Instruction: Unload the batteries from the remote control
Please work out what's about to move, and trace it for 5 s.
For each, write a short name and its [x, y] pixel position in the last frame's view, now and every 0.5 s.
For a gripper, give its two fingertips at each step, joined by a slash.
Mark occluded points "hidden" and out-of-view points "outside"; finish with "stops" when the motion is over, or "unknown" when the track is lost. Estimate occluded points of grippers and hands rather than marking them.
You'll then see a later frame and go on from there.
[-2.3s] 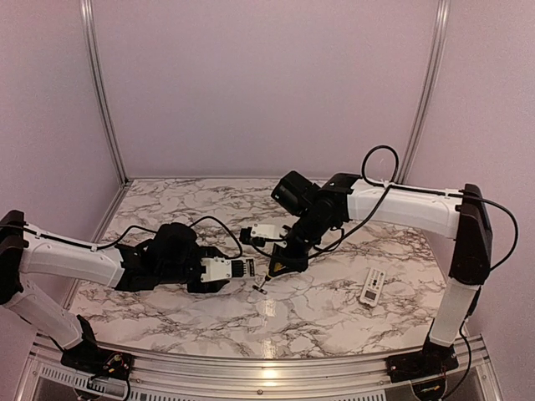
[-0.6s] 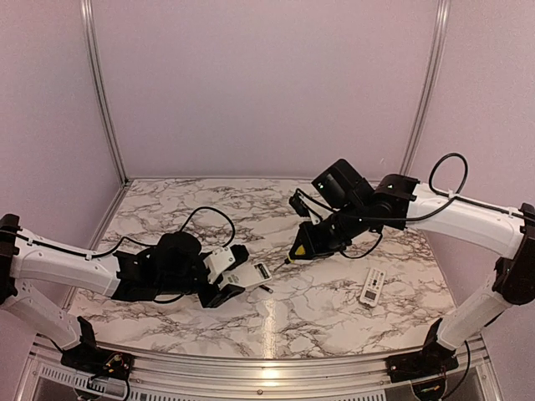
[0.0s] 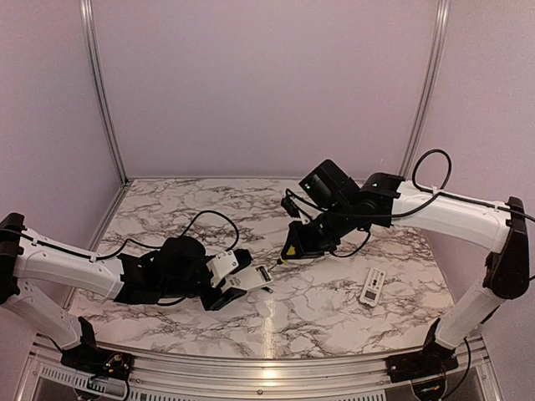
white remote control: [247, 280] [248, 280] [248, 280] [248, 280] [247, 284] [246, 287] [243, 292] [241, 293] stops
yellow-handled screwdriver: [286, 256] [282, 259] [282, 254] [281, 257] [279, 264] [277, 270] [277, 273] stops
small dark battery: [265, 274] [267, 274] [267, 274] [267, 275] [266, 279] [264, 283] [261, 288] [259, 289] stops
robot's left gripper: [235, 272]/[245, 292] [237, 272]/[246, 293] [238, 273]/[247, 293] [237, 273]/[247, 293] [238, 274]/[247, 294] [237, 279]/[245, 299] [235, 282]/[243, 302] [235, 282]/[243, 303] [233, 282]/[241, 303] [232, 284]/[240, 305] [229, 286]/[238, 306]
robot's right gripper: [283, 256]/[287, 256] [278, 260]/[283, 259] [280, 253]/[284, 252] [279, 256]/[283, 256] [279, 262]/[283, 261] [275, 269]/[279, 268] [274, 275]/[277, 274] [274, 276]/[277, 276] [274, 276]/[277, 276] [273, 279]/[276, 278] [273, 281]/[276, 281]

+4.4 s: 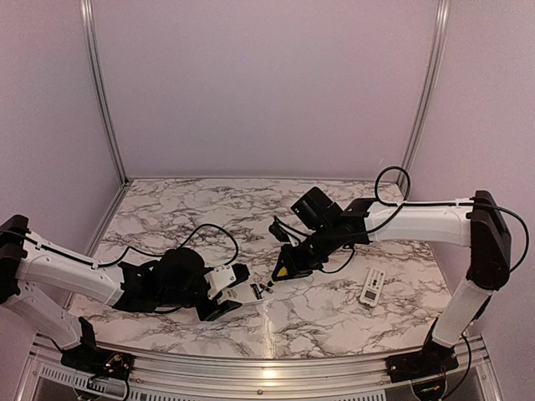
white remote control: [238, 294] [238, 294] [237, 294] [237, 294] [236, 295] [237, 300] [241, 307] [243, 309] [234, 292] [213, 265] [204, 258]
yellow-handled screwdriver: [278, 277] [279, 277] [280, 276] [282, 275] [280, 275] [278, 280] [280, 282] [282, 276] [286, 256] [298, 244] [304, 240]
small dark battery: [257, 292] [256, 291] [256, 290] [255, 290] [253, 289] [252, 295] [252, 295] [247, 281] [244, 274] stops
robot's left gripper: [232, 284]/[240, 305] [229, 286]/[238, 306] [229, 286]/[238, 306] [230, 285]/[240, 304] [229, 287]/[239, 304] [228, 292]/[239, 308] [231, 299]/[241, 314] [234, 300]/[243, 315] [220, 275]/[231, 290] [197, 255]/[212, 266] [192, 253]/[210, 256]
robot's right gripper: [273, 279]/[277, 278] [272, 281]/[276, 281] [275, 281]/[278, 281] [278, 277]/[280, 278] [275, 277]/[277, 278] [274, 282]/[276, 283] [276, 284]/[278, 285] [279, 281]/[282, 282] [280, 254]/[283, 255] [293, 239]/[296, 240] [302, 240]/[306, 241]

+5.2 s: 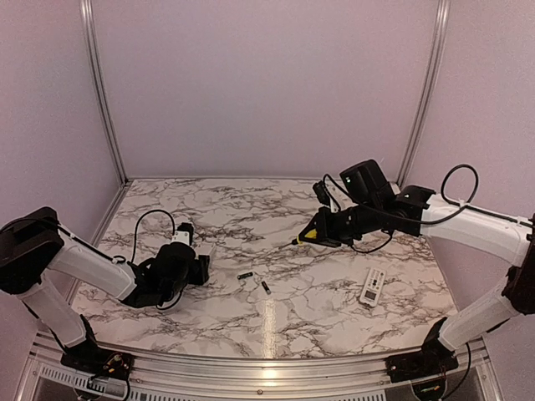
yellow-handled screwdriver: [303, 238] [303, 237] [303, 235] [304, 241] [302, 245] [293, 245] [281, 246] [281, 251] [290, 253] [310, 250] [321, 254]
robot's left gripper: [189, 256]/[208, 258] [190, 261]/[208, 261] [183, 262]/[214, 262] [178, 246]/[210, 247] [160, 234]/[192, 235] [150, 235]/[179, 237] [148, 240]/[177, 242] [152, 242]/[181, 246] [153, 243]/[183, 247] [159, 245]/[188, 250] [162, 245]/[192, 252]
robot's right gripper: [301, 237]/[304, 238] [299, 236]/[302, 236] [301, 233]/[304, 234] [305, 240]/[308, 240] [302, 241]/[305, 242] [287, 241]/[290, 242] [277, 244]/[279, 246] [281, 247]/[288, 252] [286, 249]/[298, 256] [300, 251]/[324, 255] [310, 255]/[340, 244]

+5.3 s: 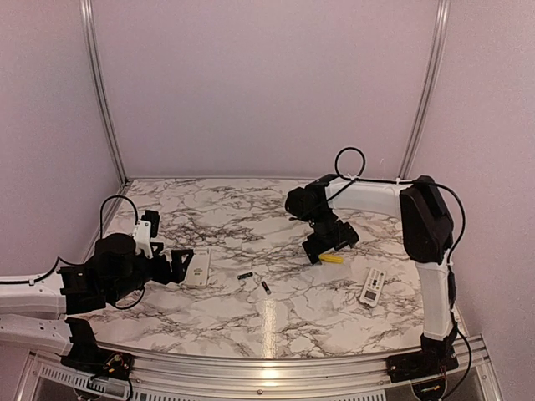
grey-backed remote with display: [372, 287] [372, 287] [372, 287] [372, 287] [372, 287] [368, 271] [352, 216] [328, 158] [312, 126] [305, 126] [299, 127]
robot's left gripper: [163, 246]/[192, 252] [161, 244]/[190, 250] [159, 243]/[189, 250] [160, 245]/[189, 252] [160, 246]/[189, 253] [161, 247]/[191, 255] [173, 227]/[202, 235] [213, 189]/[231, 195] [258, 164]/[263, 165] [281, 153]/[279, 150] [291, 154]/[290, 151]
robot's right gripper: [322, 262]/[350, 247] [334, 254]/[367, 247] [357, 269]/[388, 277] [359, 276]/[385, 287] [363, 280]/[380, 286] [363, 274]/[377, 280] [348, 200]/[357, 211] [326, 138]/[329, 149] [312, 111]/[308, 118] [303, 114]/[298, 120] [299, 115]/[294, 120]

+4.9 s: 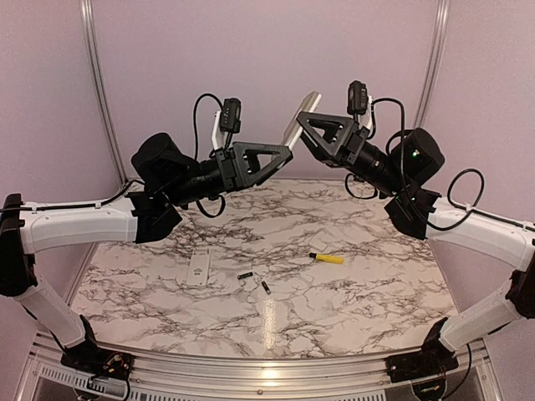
grey-backed remote with display: [299, 126] [295, 128] [282, 161] [283, 199] [285, 218] [286, 229] [285, 230] [298, 197] [289, 178] [281, 181] [273, 188]
robot's left gripper: [291, 155]/[289, 151] [289, 156]/[287, 154] [267, 180]/[272, 186] [264, 214]/[272, 232] [266, 221]/[273, 243] [268, 227]/[274, 250] [267, 229]/[273, 253] [243, 194]/[270, 221] [192, 170]/[218, 158] [222, 199]/[229, 185] [243, 197]/[243, 182]
robot's right gripper: [299, 115]/[294, 120] [294, 116]/[290, 122] [325, 103]/[331, 126] [310, 157]/[326, 183] [306, 195]/[319, 217] [296, 211]/[302, 223] [294, 219]/[297, 224] [306, 189]/[308, 193] [300, 171]/[300, 175] [292, 178]/[292, 182] [287, 184]/[286, 188]

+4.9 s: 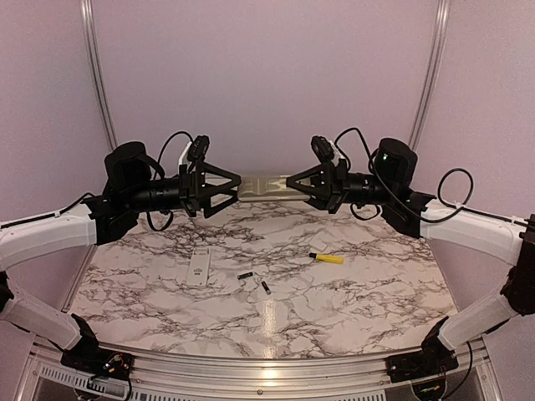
grey-backed remote with display: [274, 188] [268, 189] [267, 188] [263, 195] [257, 207] [264, 199] [271, 196] [276, 197] [280, 197] stops
robot's left gripper: [240, 196]/[240, 181] [255, 197]/[255, 188] [256, 192]/[256, 188] [255, 199]/[256, 194] [248, 212]/[251, 208] [261, 202]/[265, 198] [269, 195]/[273, 191] [274, 199]/[279, 194] [278, 201]/[282, 196] stops
robot's right gripper: [288, 182]/[287, 187] [281, 182]/[280, 187] [280, 180]/[279, 185] [301, 165]/[299, 181] [313, 174]/[317, 188] [302, 176]/[311, 188] [302, 171]/[313, 182] [300, 171]/[312, 182] [300, 177]/[312, 186] [299, 182]/[311, 191] [299, 185]/[311, 193]

